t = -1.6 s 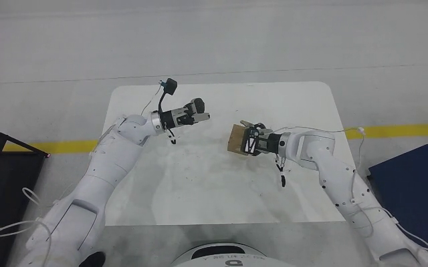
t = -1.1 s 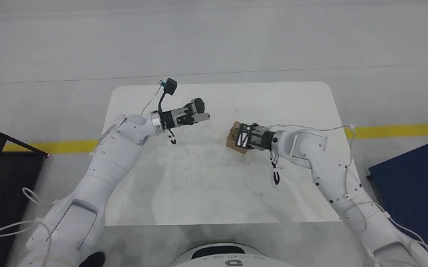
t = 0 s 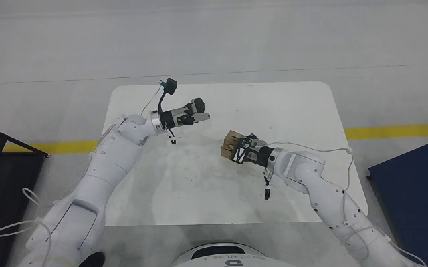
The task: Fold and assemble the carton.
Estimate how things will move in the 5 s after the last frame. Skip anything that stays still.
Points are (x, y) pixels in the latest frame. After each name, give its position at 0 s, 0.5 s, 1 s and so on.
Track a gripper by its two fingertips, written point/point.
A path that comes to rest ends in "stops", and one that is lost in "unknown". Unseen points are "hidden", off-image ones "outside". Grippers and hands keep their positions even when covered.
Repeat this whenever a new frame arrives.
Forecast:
small brown cardboard carton: (233, 146) (233, 148) (233, 150) (233, 151) (234, 150) (235, 148) (236, 147) (237, 145) (237, 146) (239, 143) (240, 140)
robot's right gripper: (229, 146)/(234, 135) (227, 152)/(232, 138) (225, 160)/(231, 141) (228, 157)/(231, 146) (228, 155)/(232, 141) (227, 155)/(233, 138) (228, 152)/(233, 139) (229, 149)/(232, 141) (225, 159)/(232, 138) (228, 146)/(231, 137) (232, 141)/(234, 134)

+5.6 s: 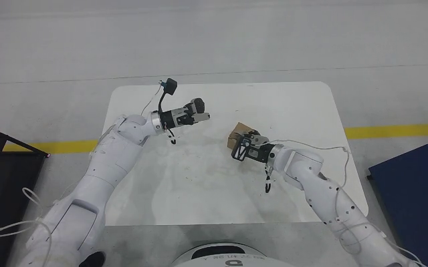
robot's left gripper: (204, 104)/(209, 117) (204, 104)/(209, 117) (204, 104)/(209, 117) (204, 104)/(209, 117) (204, 104)/(209, 117) (204, 104)/(209, 117) (204, 104)/(209, 117) (204, 104)/(209, 117) (204, 104)/(209, 117) (203, 104)/(211, 116) (190, 101)/(212, 119)
robot's right gripper: (232, 140)/(236, 131) (232, 142)/(236, 132) (229, 149)/(240, 128) (229, 151)/(246, 122) (233, 157)/(249, 133) (231, 154)/(248, 129) (229, 151)/(247, 127) (281, 138)/(281, 138) (248, 141)/(248, 141) (244, 140)/(244, 140) (271, 139)/(271, 139)

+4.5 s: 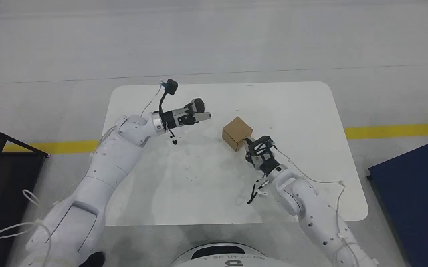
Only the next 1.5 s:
robot's left gripper: (203, 104)/(211, 116) (190, 101)/(212, 119) (207, 108)/(225, 129) (211, 102)/(228, 125)
robot's right gripper: (244, 140)/(244, 140) (271, 139)/(271, 139) (282, 141)/(282, 141) (274, 139)/(274, 139)

